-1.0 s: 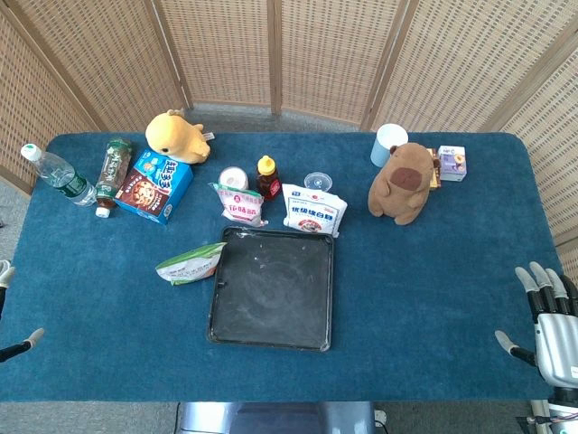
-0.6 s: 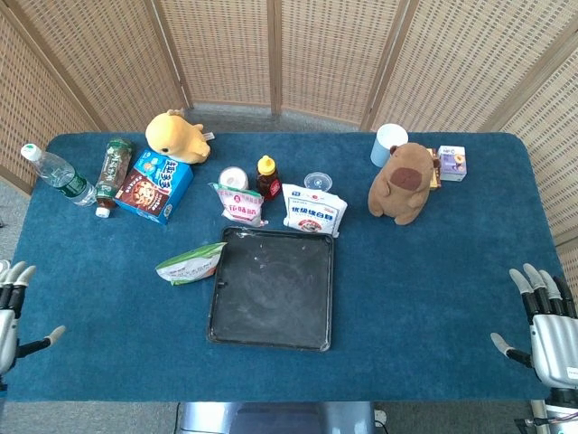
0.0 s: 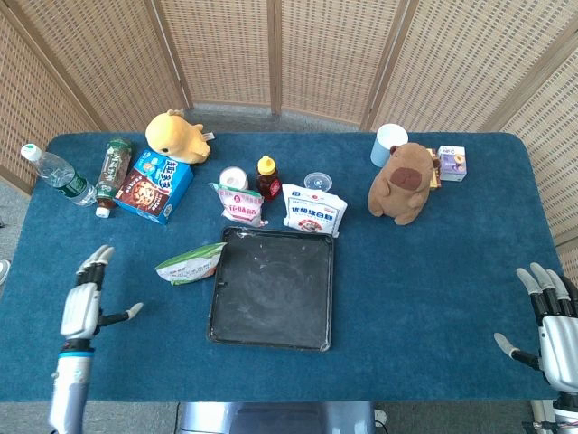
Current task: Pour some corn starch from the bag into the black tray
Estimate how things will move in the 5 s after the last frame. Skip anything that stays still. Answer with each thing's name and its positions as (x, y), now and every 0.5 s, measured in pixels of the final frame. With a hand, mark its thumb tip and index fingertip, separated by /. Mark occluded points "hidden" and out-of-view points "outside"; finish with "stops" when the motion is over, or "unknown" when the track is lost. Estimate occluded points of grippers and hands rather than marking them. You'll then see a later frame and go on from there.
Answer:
green and white corn starch bag: (191, 265) (191, 265) (191, 265) (197, 266) (198, 263) (196, 260) (194, 265) (211, 267) (227, 263) (240, 263) (245, 268)
left robot hand: (141, 305)/(112, 249) (180, 290)/(154, 235) (190, 288)/(166, 234) (203, 282)/(181, 230) (196, 275)/(190, 244) (190, 274)/(184, 249) (177, 275)/(178, 243) (187, 263)/(197, 236) (206, 253)/(215, 228) (221, 255)/(229, 235) (223, 262)/(235, 240)
right robot hand: (496, 335)/(518, 269) (497, 335)/(520, 270) (500, 335)/(525, 269) (506, 332)/(534, 267) stops

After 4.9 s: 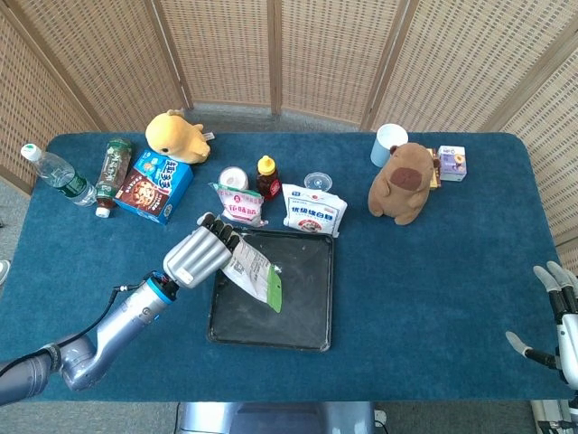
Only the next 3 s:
green and white corn starch bag: (247, 270) (238, 260) (199, 250) (198, 264) (198, 286) (195, 304) (195, 304)
left robot hand: (228, 262)/(239, 241) (205, 263)/(217, 237) (178, 262)/(179, 238) (179, 279)/(175, 231) (169, 296)/(161, 231) (126, 301)/(110, 236) (92, 297)/(69, 234)
right robot hand: (508, 334)/(536, 268) (504, 333)/(531, 268) (500, 334)/(525, 268) (498, 335)/(522, 270) stops

